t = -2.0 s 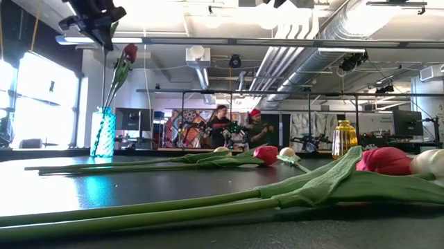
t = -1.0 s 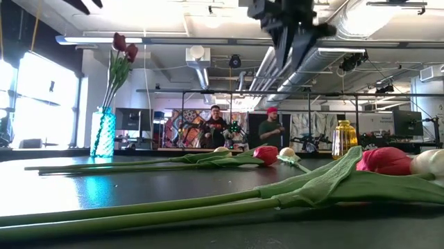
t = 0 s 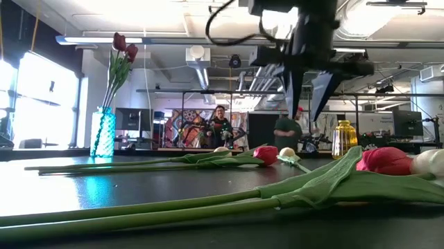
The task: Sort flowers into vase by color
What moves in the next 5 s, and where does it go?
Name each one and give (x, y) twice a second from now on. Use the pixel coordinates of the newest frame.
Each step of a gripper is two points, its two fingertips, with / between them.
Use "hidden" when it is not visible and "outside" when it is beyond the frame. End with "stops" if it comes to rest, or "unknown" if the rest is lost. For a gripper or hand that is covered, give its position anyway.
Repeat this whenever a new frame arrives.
white tulip: (293, 160) (293, 160) (295, 144) (297, 127) (302, 109) (316, 85) (332, 64) (339, 64) (338, 75) (336, 82) (334, 85)
left gripper: outside outside outside outside outside outside (117, 4)/(125, 0) (123, 8)/(130, 0) (127, 7)/(134, 0) (128, 4)/(135, 0) (130, 3)/(137, 0)
right gripper: (291, 120)/(313, 122) (280, 138)/(295, 137) (281, 125)/(293, 125) (283, 113)/(290, 113) (288, 97)/(292, 97) (306, 65)/(310, 65) (326, 42)/(330, 42) (334, 41)/(338, 41) (331, 53)/(335, 53) (325, 56)/(335, 56) (318, 51)/(331, 52)

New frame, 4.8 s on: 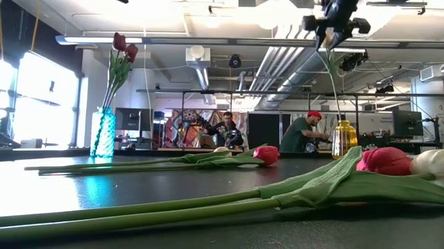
white tulip: (333, 82) (336, 89) (338, 96) (341, 101) stops
white tulip: (158, 160) (158, 160) (158, 160) (158, 160) (158, 160) (158, 160) (158, 160) (158, 160) (158, 160) (160, 160) (173, 154)
left gripper: (128, 3)/(135, 0) (132, 2)/(139, 0) (135, 2)/(142, 0) (140, 6)/(147, 1) (155, 26)/(162, 8) (169, 30)/(175, 10) (183, 33)/(188, 11) (185, 75)/(190, 58) (183, 126)/(190, 116) (190, 159)/(197, 154) (194, 159)/(197, 156)
right gripper: (317, 50)/(330, 50) (319, 52)/(332, 54) (322, 54)/(334, 57) (322, 53)/(335, 58) (315, 42)/(327, 48) (316, 40)/(329, 47) (317, 38)/(332, 46) (315, 51)/(330, 60) (311, 67)/(327, 79) (310, 71)/(326, 82) (310, 71)/(326, 82)

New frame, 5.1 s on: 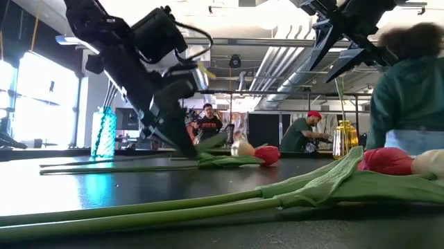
white tulip: (176, 153) (187, 79) (190, 42) (191, 40) (197, 40) (226, 41) (289, 46) (342, 46) (354, 50) (354, 63) (352, 68)
left gripper: (194, 158)/(197, 155) (212, 71)/(213, 68) (218, 29)/(219, 26) (219, 27)/(219, 24) (219, 28)/(219, 25) (216, 35)/(218, 29) (211, 53)/(214, 39) (209, 59)/(213, 43) (208, 62)/(213, 46) stops
right gripper: (309, 71)/(325, 82) (274, 31)/(287, 48) (267, 0)/(262, 15) (234, 6)/(240, 25) (227, 14)/(230, 23) (245, 19)/(247, 22) (299, 20)/(301, 23) (347, 13)/(349, 16) (358, 17)/(360, 19) (356, 31)/(360, 33) (350, 37)/(354, 38)

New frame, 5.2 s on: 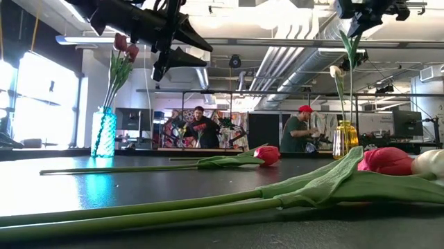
white tulip: (352, 68) (347, 76) (341, 83) (336, 90) (332, 97) (329, 100) stops
left gripper: (207, 65)/(213, 50) (206, 66)/(212, 52) (205, 68)/(211, 54) (203, 72)/(209, 59) (200, 79)/(206, 67) (201, 94)/(206, 82) (207, 121)/(211, 107) (196, 114)/(196, 95) (157, 108)/(164, 103) (150, 106)/(157, 101) (151, 107)/(159, 102)
right gripper: (347, 36)/(351, 37) (341, 44)/(346, 45) (336, 52)/(342, 53) (331, 42)/(339, 45) (326, 20)/(337, 27) (316, 7)/(328, 18) (296, 8)/(307, 21) (306, 21)/(314, 39) (363, 88)/(384, 68) (382, 102)/(420, 89) (397, 156)/(437, 155)

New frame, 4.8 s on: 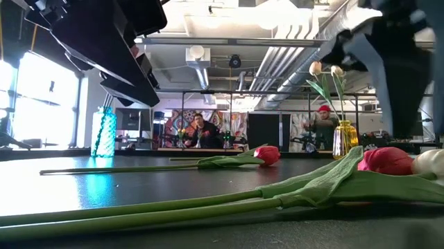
white tulip: (295, 198) (295, 199) (298, 148) (273, 105) (229, 67) (197, 39) (182, 28) (170, 19) (173, 19) (175, 19) (181, 18)
red tulip: (271, 190) (273, 188) (279, 178) (281, 174) stops
left gripper: (151, 107)/(159, 102) (151, 107)/(159, 102) (152, 107)/(159, 102) (145, 90)/(152, 84) (134, 62)/(139, 54) (131, 49)/(136, 40) (141, 56)/(147, 49) (151, 61)/(157, 55) (162, 55)/(168, 50) (173, 50)/(178, 44) (173, 51)/(177, 46)
right gripper: (399, 139)/(441, 136) (394, 182)/(432, 184) (402, 114)/(432, 114) outside outside outside outside outside outside outside outside

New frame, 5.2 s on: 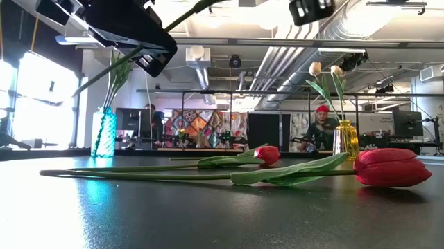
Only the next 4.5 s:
white tulip: (184, 17) (200, 30) (208, 26) (220, 22) (232, 27) (227, 31) (228, 27) (230, 21) (223, 14) (220, 10)
left gripper: (173, 52)/(177, 46) (189, 57)/(193, 51) (209, 43)/(212, 37) (215, 34)/(218, 29) (216, 39)/(218, 35) (215, 42)/(217, 38) (215, 39)/(217, 35) (215, 34)/(217, 29) (216, 25)/(218, 20) (217, 20)/(219, 15)
right gripper: outside outside outside outside (283, 15)/(292, 11) (303, 23)/(311, 25) outside outside outside (250, 10)/(262, 24)

